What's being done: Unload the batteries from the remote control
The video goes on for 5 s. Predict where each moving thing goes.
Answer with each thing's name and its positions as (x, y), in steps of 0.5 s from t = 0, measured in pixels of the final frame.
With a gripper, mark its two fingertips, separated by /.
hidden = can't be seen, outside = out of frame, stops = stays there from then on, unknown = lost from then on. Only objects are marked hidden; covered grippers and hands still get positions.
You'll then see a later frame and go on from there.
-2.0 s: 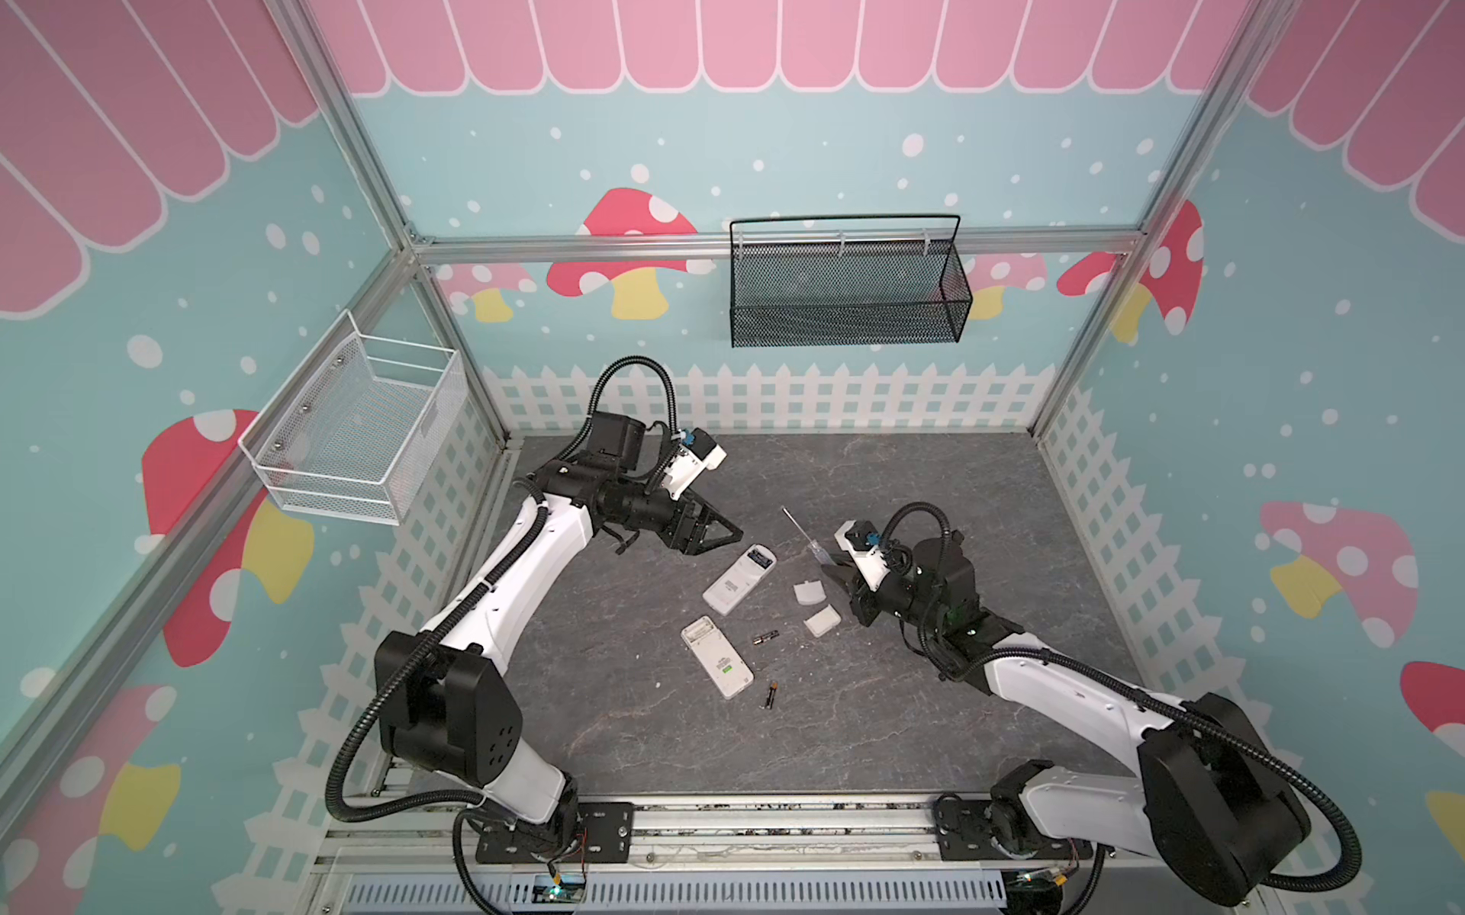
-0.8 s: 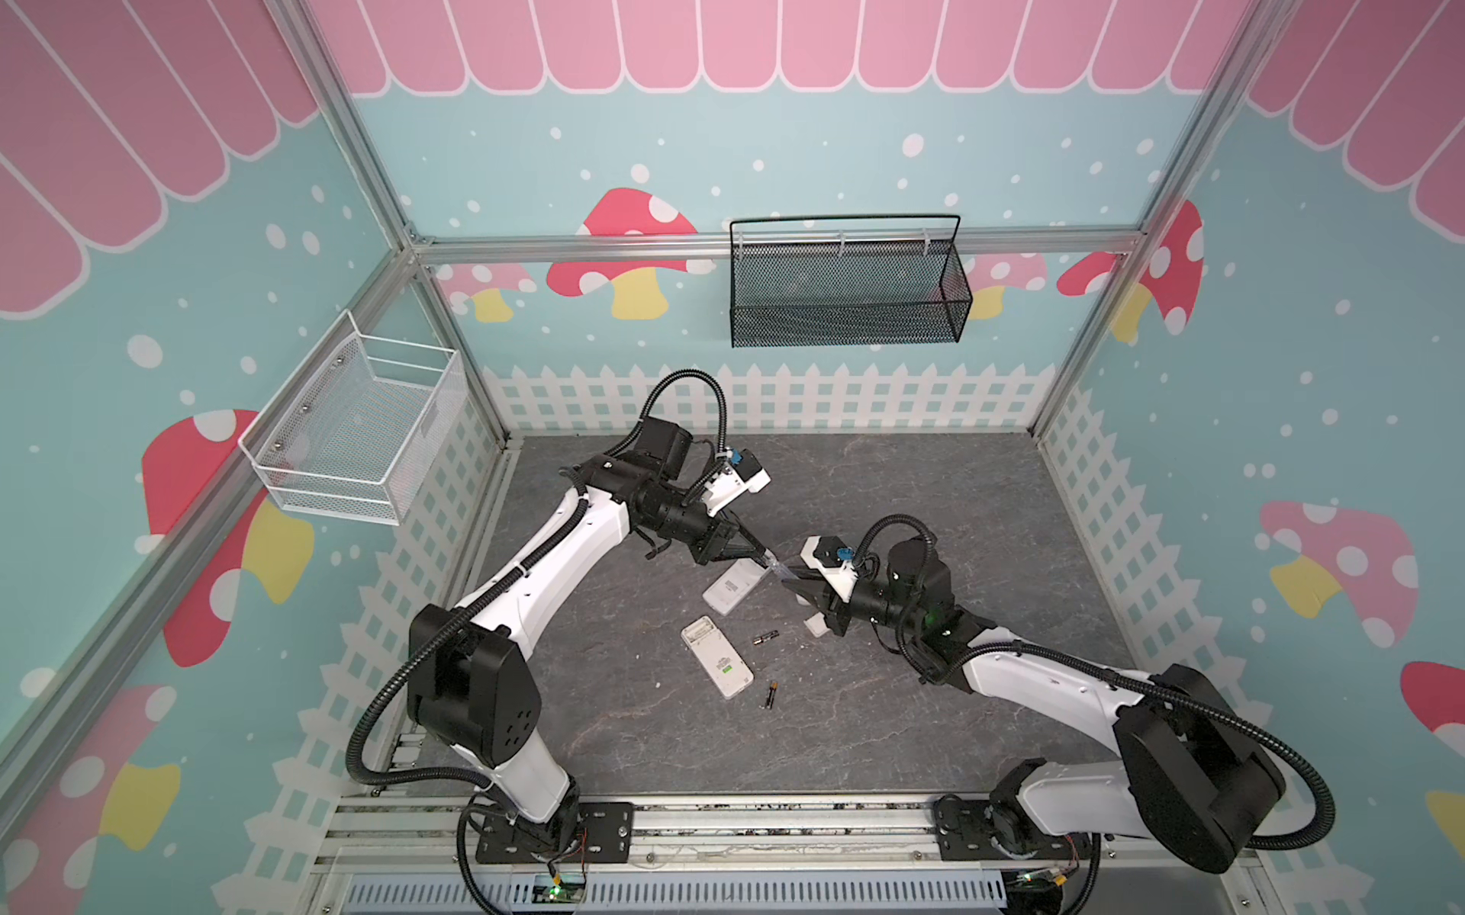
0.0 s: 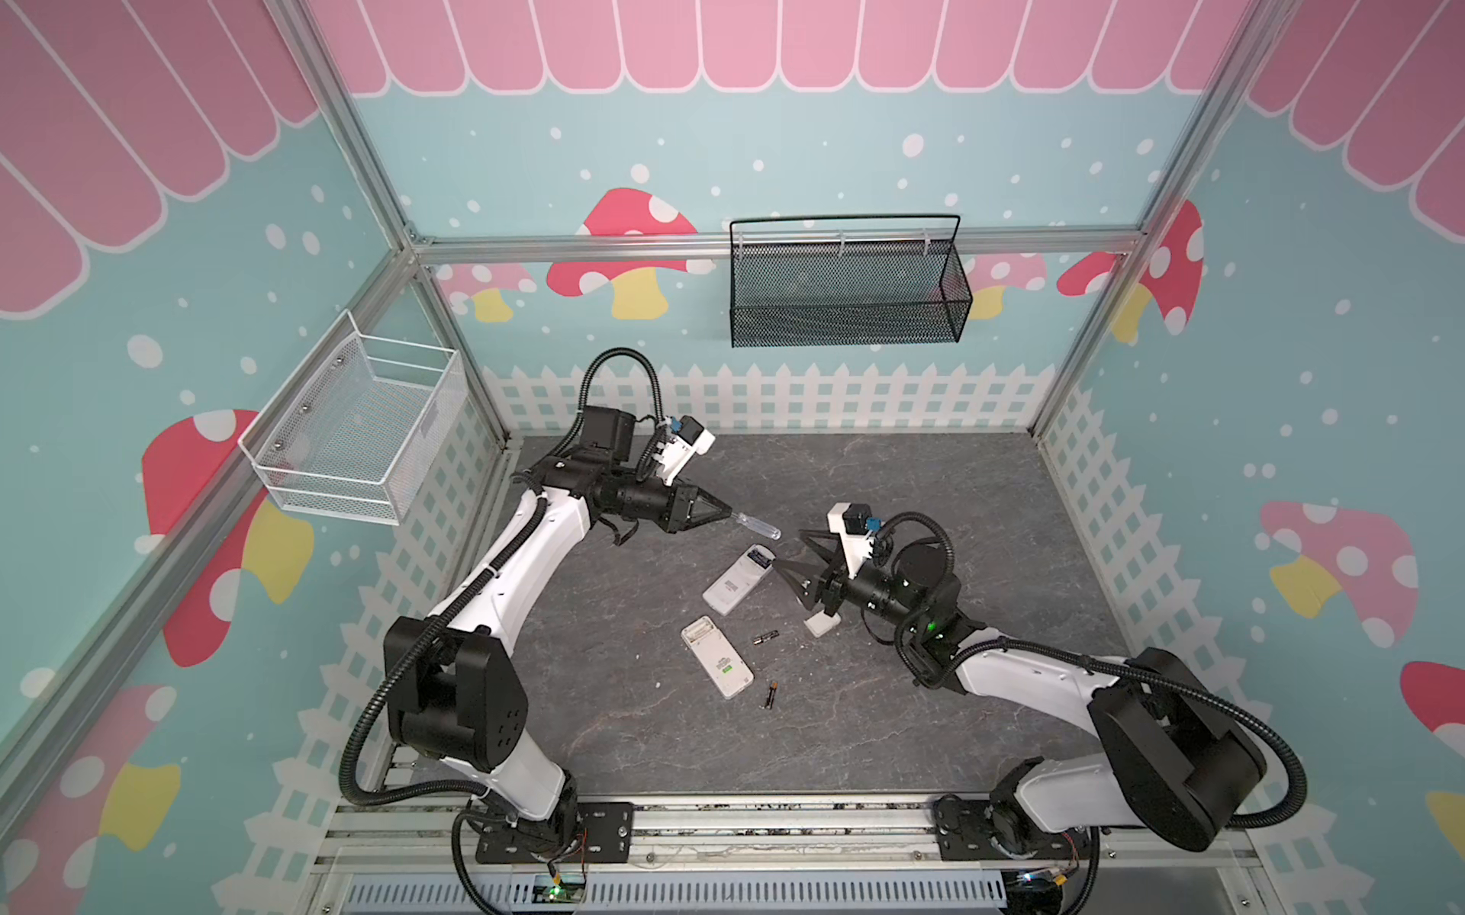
clear-handled screwdriver: (746, 522) (737, 487) (753, 490) (763, 492) (769, 503) (776, 515) (800, 528) (829, 545) (849, 564) (859, 573) (857, 580)
small black battery: (760, 558) (760, 558) (760, 558) (760, 558) (760, 558) (760, 558) (760, 558) (760, 558) hidden hidden (776, 590)
robot's left gripper: (727, 511)/(728, 511) (711, 486)/(711, 486) (726, 487)/(726, 487) (737, 498)/(737, 498) (742, 507)/(742, 507) (744, 512)/(745, 512) (715, 509)/(734, 514) (716, 548)/(752, 570) (724, 564)/(759, 594) (731, 575)/(757, 602) (742, 588)/(752, 607)
robot's right gripper: (774, 561)/(799, 534) (749, 524)/(766, 508) (734, 504)/(741, 492) (749, 500)/(752, 491) (755, 507)/(757, 500) (756, 509)/(757, 506) (814, 529)/(815, 526) (836, 545)/(840, 541) (857, 569)/(862, 564) (862, 575)/(868, 569) (862, 581)/(867, 574)

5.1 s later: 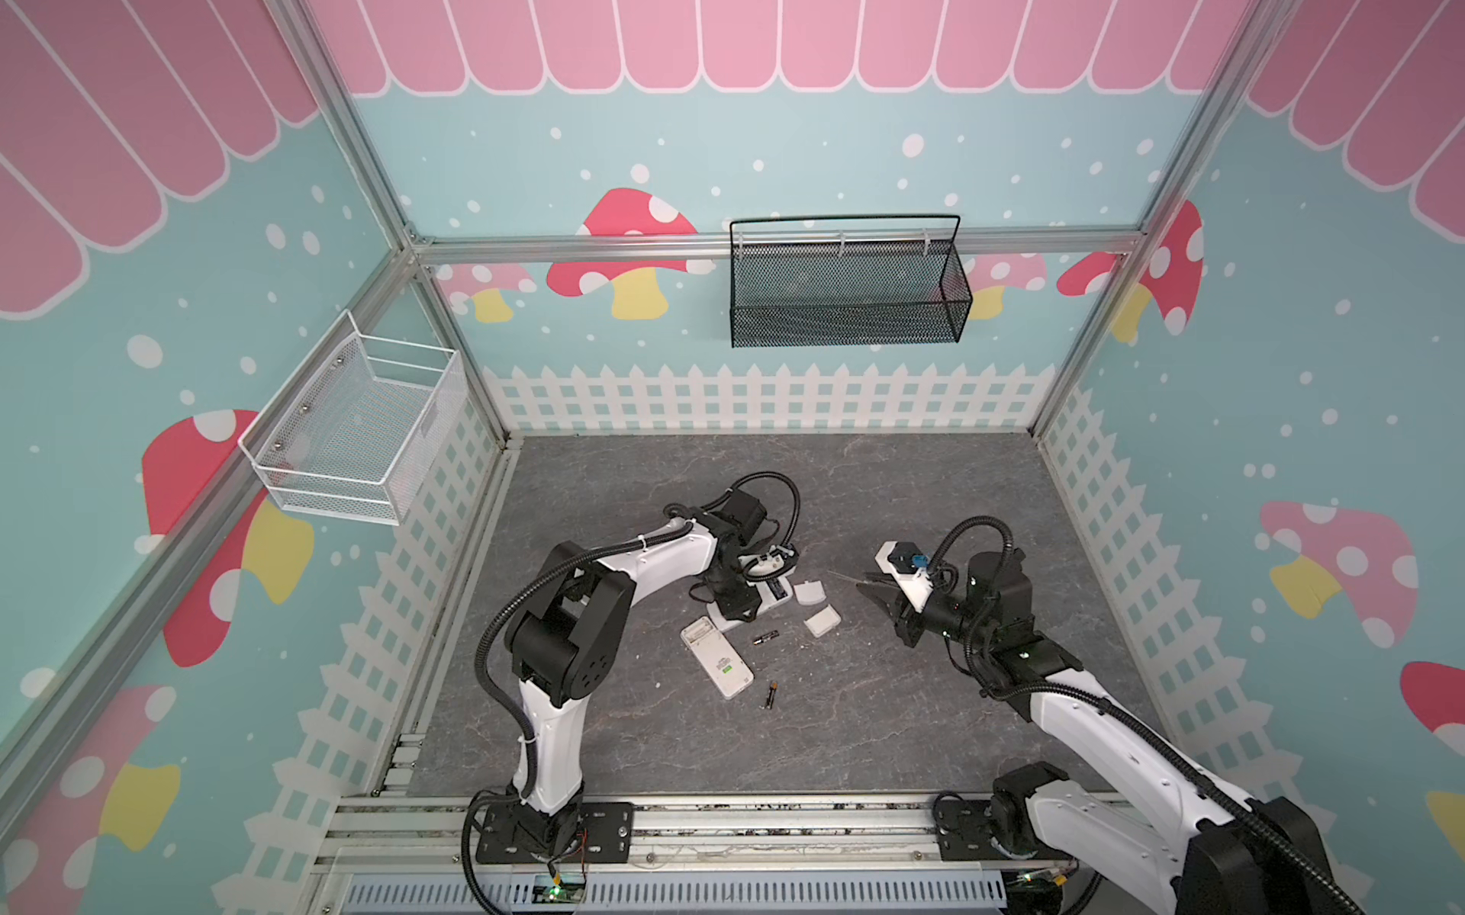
clear-handled screwdriver: (856, 581) (820, 592) (785, 583) (770, 581) (769, 583) (774, 587) stops
white remote with open battery compartment: (748, 602) (726, 602) (714, 595) stops
small black battery: (776, 590) (751, 590) stops
robot's left gripper: (740, 594)/(749, 614) (715, 596)/(722, 616) (702, 587)/(706, 608) stops
robot's right gripper: (858, 585)/(863, 577) (810, 594)/(812, 585) (779, 584)/(780, 575) (766, 591)/(766, 582) (764, 586)/(765, 578) (772, 593)/(772, 584) stops

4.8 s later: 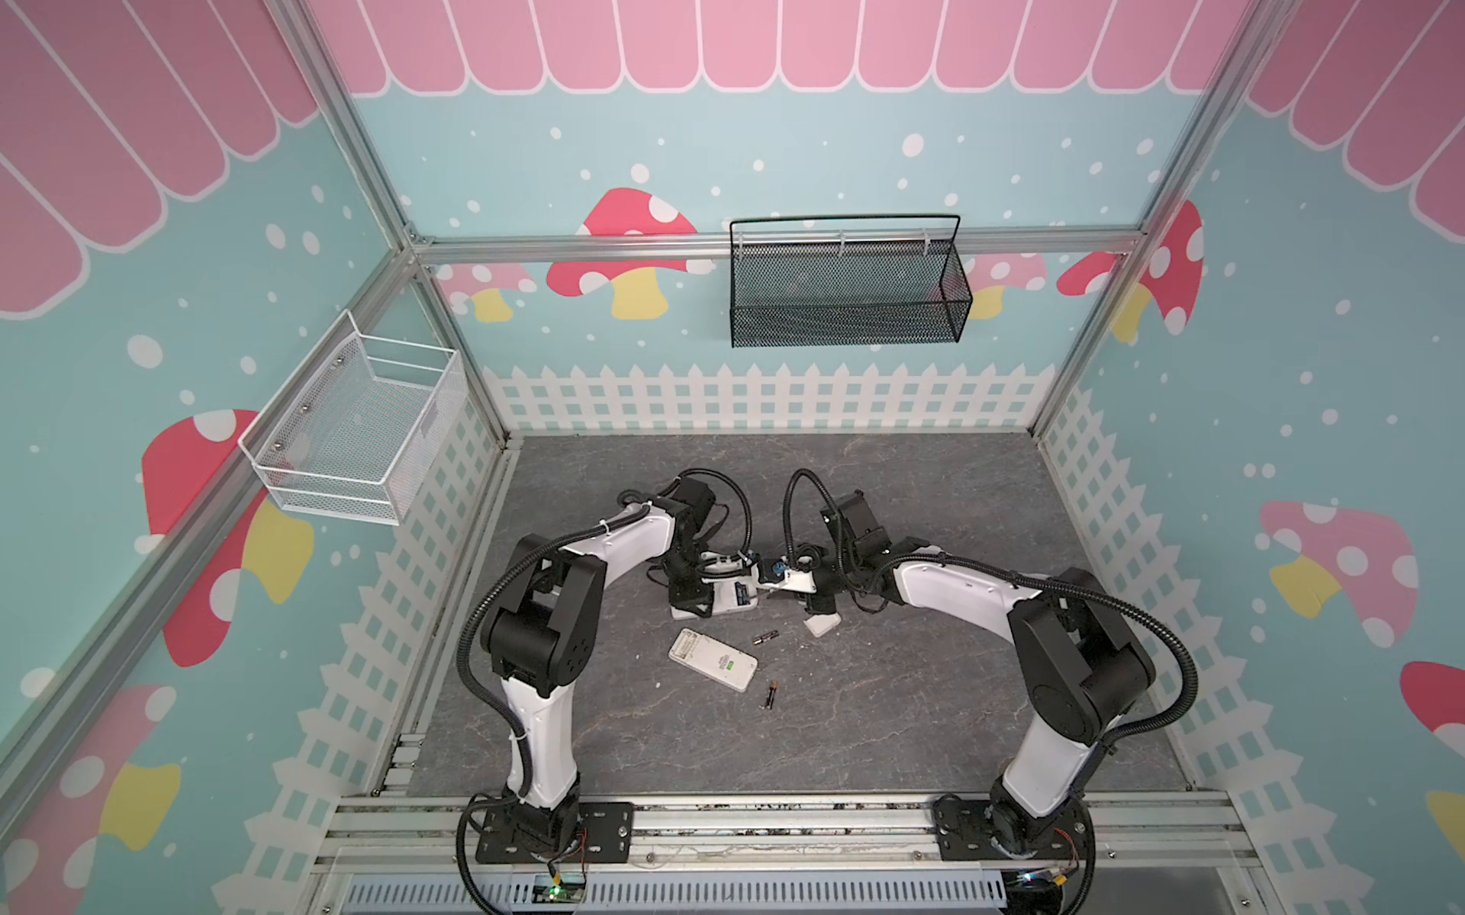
robot's right gripper: (769, 596)/(769, 587) (772, 604)/(771, 595) (768, 596)/(767, 587) (771, 608)/(769, 599) (770, 609)/(767, 600) (769, 611)/(767, 602) (770, 618)/(768, 609) (767, 620)/(766, 610) (775, 612)/(775, 603) (796, 602)/(797, 593) (810, 595)/(814, 586)

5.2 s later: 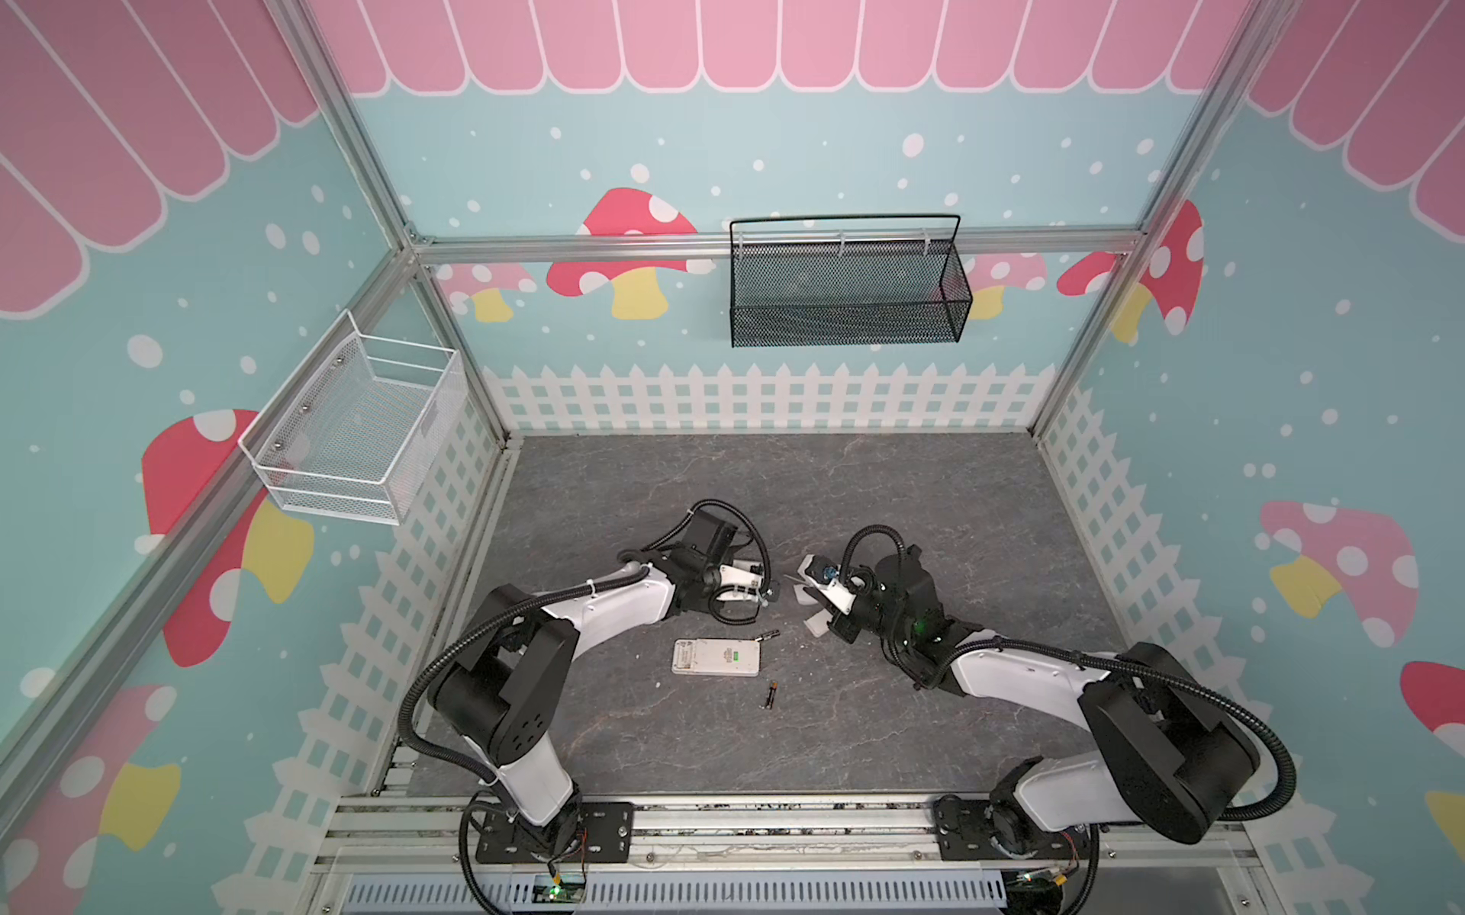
clear-handled screwdriver: (808, 595) (804, 584) (800, 574) (811, 548) (805, 537) (790, 542) (775, 547) (765, 551) (763, 562) stops
white remote with open battery compartment: (728, 576) (731, 561) (734, 545) (729, 536) (722, 559) (716, 569) (712, 574) (712, 581) (711, 590) (705, 598) (703, 602)
robot's left gripper: (721, 562)/(717, 586) (729, 544)/(725, 564) (730, 540)/(727, 557) (724, 505)/(727, 530) (714, 570)/(723, 593) (705, 570)/(718, 592) (699, 574)/(712, 595) (701, 578)/(713, 599) (699, 587)/(709, 609) stops
robot's right gripper: (806, 588)/(811, 580) (795, 581)/(801, 574) (792, 570)/(798, 563) (814, 547)/(820, 543) (799, 529)/(804, 526) (784, 541)/(789, 539) (763, 546)/(768, 545) (760, 554)/(765, 552) (756, 569)/(760, 567) stops

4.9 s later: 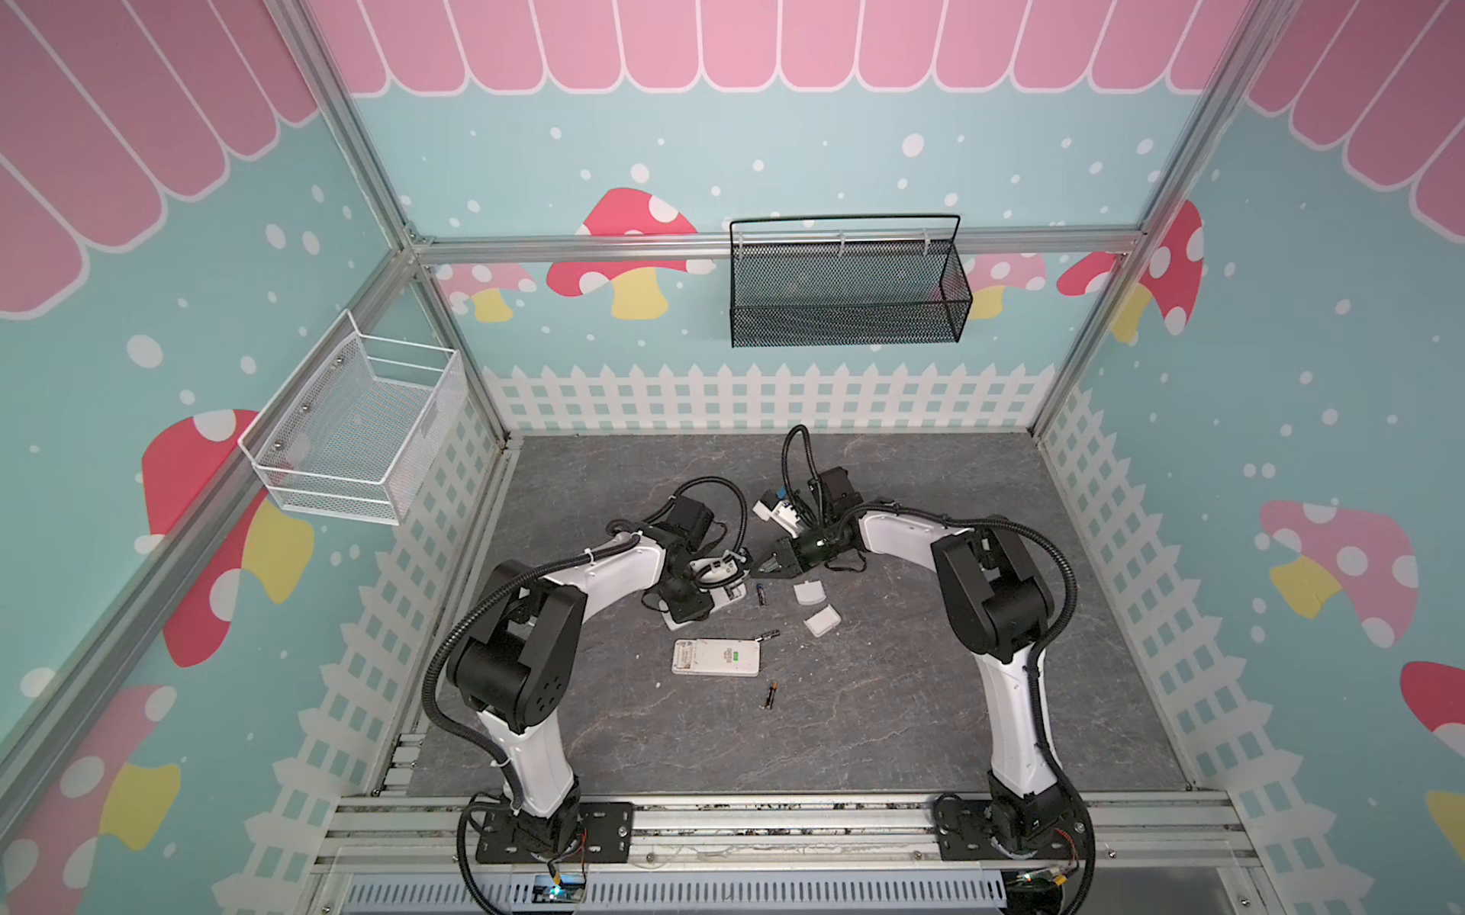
robot's left gripper: (694, 592)/(703, 614) (713, 574)/(726, 611) (712, 574)/(726, 609) (708, 574)/(722, 604) (710, 571)/(722, 593) (710, 571)/(719, 588) (706, 568)/(714, 583) (685, 563)/(711, 599) (660, 558)/(688, 590) stops
robot's right gripper: (752, 574)/(755, 573) (752, 575)/(756, 574) (752, 574)/(755, 573) (749, 572)/(753, 572) (749, 569)/(752, 569) (748, 567)/(751, 567) (746, 564)/(749, 564) (748, 556)/(752, 555) (740, 547)/(744, 546) stops

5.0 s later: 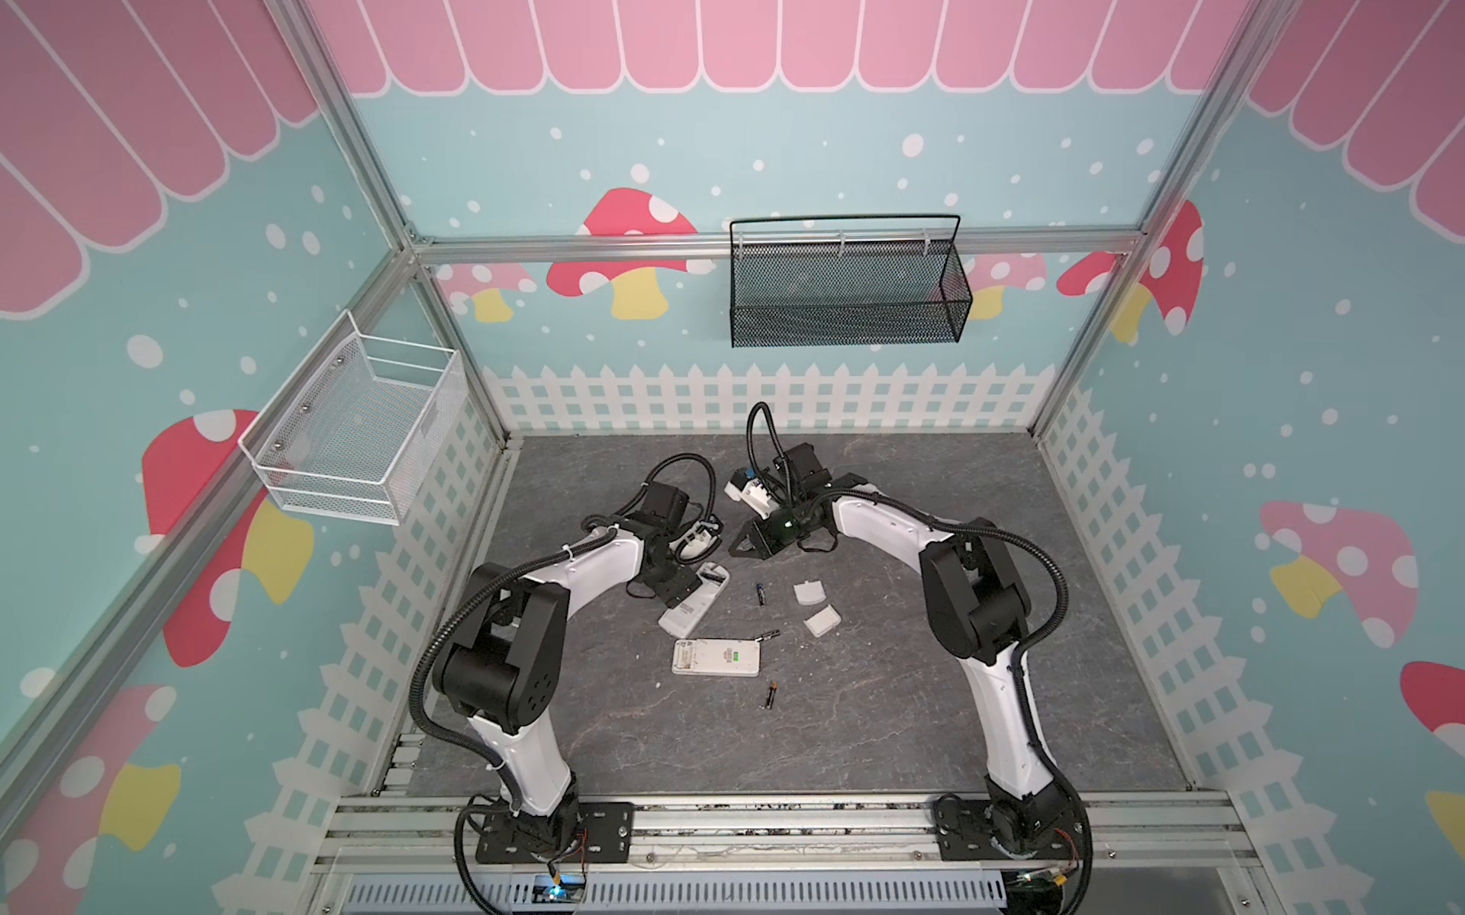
clear-handled screwdriver: (737, 551) (739, 560) (739, 566) (741, 567) (742, 567) (742, 567) (742, 567) (748, 567) (778, 563) (842, 567) (870, 565)
robot's left gripper: (662, 559)/(687, 592) (665, 554)/(690, 587) (669, 557)/(691, 588) (686, 557)/(705, 586) (687, 568)/(703, 591) (688, 568)/(702, 591) (697, 574)/(706, 587) (707, 577)/(709, 579) (717, 577)/(717, 579) (742, 565)/(743, 566) (741, 581)/(745, 587)
robot's right gripper: (732, 552)/(737, 549) (736, 564)/(740, 561) (737, 567)/(741, 565) (734, 570)/(737, 569) (730, 571)/(733, 570) (728, 571)/(731, 570) (729, 568)/(732, 568) (731, 571)/(735, 571) (766, 565)/(770, 564) (838, 567)/(843, 566) (867, 563)/(873, 563)

